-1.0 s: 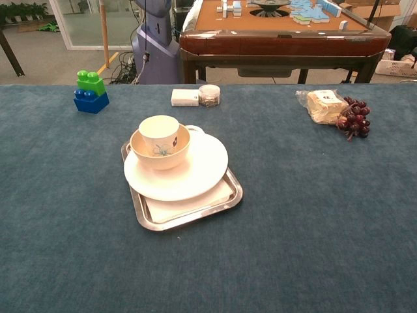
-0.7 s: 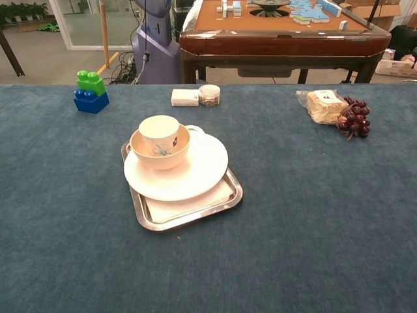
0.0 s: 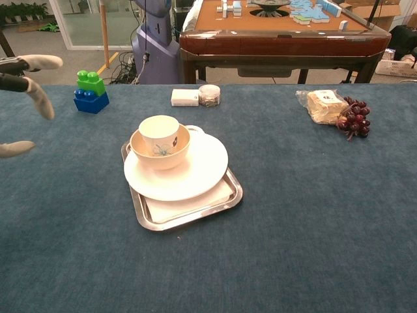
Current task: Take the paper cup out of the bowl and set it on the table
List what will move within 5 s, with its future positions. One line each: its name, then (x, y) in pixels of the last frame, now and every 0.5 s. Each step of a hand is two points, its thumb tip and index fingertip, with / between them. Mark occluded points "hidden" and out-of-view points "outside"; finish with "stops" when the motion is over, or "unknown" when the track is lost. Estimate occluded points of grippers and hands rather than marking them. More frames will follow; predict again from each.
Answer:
white paper cup with blue flower: (160, 139) (160, 139) (160, 139) (160, 139) (160, 139) (160, 139) (157, 138) (151, 134) (143, 116) (104, 92) (53, 98)
white five-fingered robot hand: (33, 145)/(51, 118) (104, 136)/(118, 113) (153, 132)/(160, 115) (162, 142)/(169, 125) (151, 149)/(159, 131) (150, 150)/(150, 135) (150, 147)/(147, 136) (151, 144)/(146, 135) (145, 128)/(138, 119) (106, 103)/(99, 93) (56, 109)/(49, 99)

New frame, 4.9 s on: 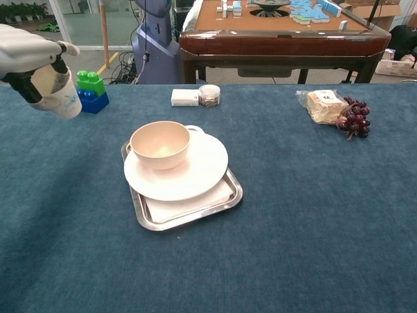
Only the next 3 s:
white paper cup with blue flower: (57, 92) (39, 123) (44, 145) (51, 155) stops
white five-fingered robot hand: (60, 102)/(53, 93) (42, 133)/(35, 123) (45, 150)/(39, 141) (39, 152)/(40, 144) (17, 144)/(23, 136) (3, 139)/(14, 130) outside

